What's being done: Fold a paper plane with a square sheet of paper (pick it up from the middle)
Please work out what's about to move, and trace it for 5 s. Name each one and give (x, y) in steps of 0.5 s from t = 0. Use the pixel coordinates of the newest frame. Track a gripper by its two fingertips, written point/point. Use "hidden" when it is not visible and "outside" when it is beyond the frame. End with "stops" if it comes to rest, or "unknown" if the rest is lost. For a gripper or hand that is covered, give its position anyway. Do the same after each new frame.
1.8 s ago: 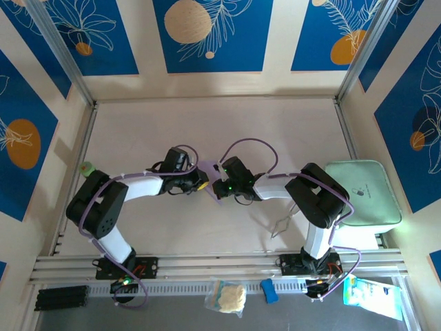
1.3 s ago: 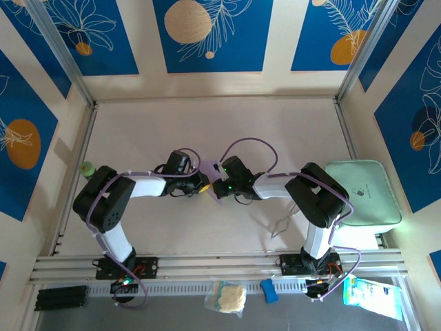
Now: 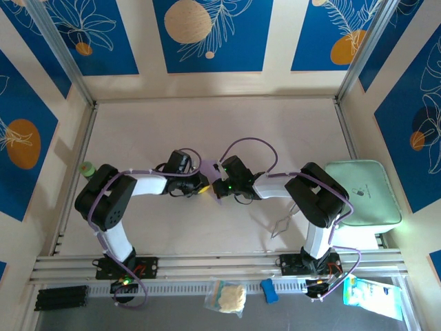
robot's left gripper: (207, 186)/(209, 185) (204, 172)/(206, 171) (203, 175)/(204, 174) (203, 175)/(204, 175) (203, 175)/(204, 175) (204, 175)/(205, 174) (202, 167)/(206, 166) (204, 182)/(207, 181) (206, 183)/(207, 182) stops

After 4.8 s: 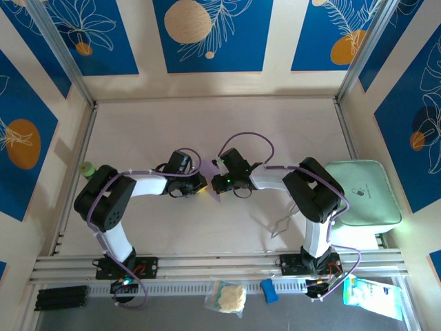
robot's left gripper: (205, 186)/(206, 185) (205, 187)/(206, 186) (205, 186)/(206, 185) (205, 187)/(206, 185) (205, 186)/(206, 185) (205, 187)/(206, 186) (207, 181)/(209, 179) (206, 181)/(209, 180) (202, 180)/(204, 179) (191, 168)/(194, 167) (206, 184)/(207, 183)
robot's right gripper: (215, 185)/(215, 185) (217, 177)/(224, 177) (213, 190)/(214, 190) (213, 194)/(214, 194) (215, 195)/(216, 195) stops

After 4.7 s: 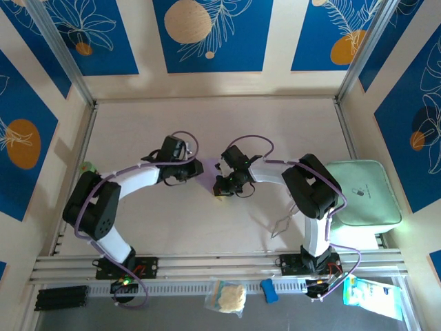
robot's left gripper: (201, 171)/(203, 170) (205, 185)/(206, 184) (206, 185)/(206, 184) (205, 184)/(206, 184) (205, 184)/(206, 184) (206, 185)/(207, 184) (210, 185)/(213, 184) (211, 189)/(212, 189) (201, 181)/(202, 181) (185, 164)/(192, 161) (187, 176)/(195, 169)
robot's right gripper: (217, 196)/(217, 196) (217, 195)/(217, 195) (214, 192)/(214, 192) (216, 194)/(216, 194) (226, 201)/(226, 201) (219, 193)/(219, 193) (220, 194)/(220, 194) (220, 194)/(220, 194) (220, 194)/(220, 194) (215, 186)/(219, 186) (213, 178)/(217, 179)

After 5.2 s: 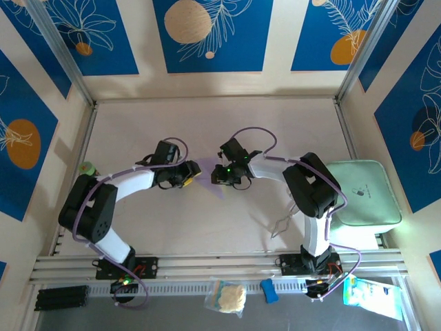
purple folded paper: (209, 174) (209, 174) (210, 174) (210, 174) (210, 173) (209, 173) (207, 173) (207, 173) (204, 173) (200, 175) (199, 176)
robot's left gripper: (192, 179)/(200, 173) (194, 184)/(201, 179) (197, 182)/(203, 177) (199, 180)/(204, 176) (200, 176)/(203, 173) (201, 175)/(201, 174) (199, 172)/(200, 171) (198, 174)/(199, 172) (194, 173)/(196, 171) (184, 178)/(186, 175) (191, 182)/(193, 180)

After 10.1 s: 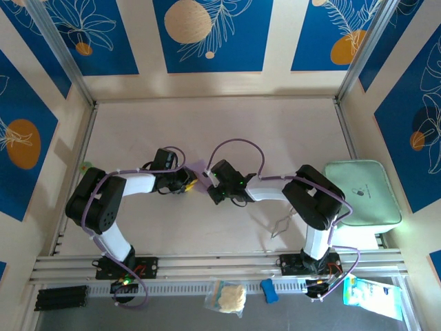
robot's left gripper: (193, 185)/(197, 181) (192, 182)/(195, 178) (197, 185)/(200, 181) (196, 187)/(199, 184) (196, 187)/(199, 184) (194, 185)/(197, 182) (197, 181)/(199, 178) (202, 178)/(203, 177) (202, 180)/(203, 179) (202, 181)/(203, 179) (204, 179)/(205, 176)

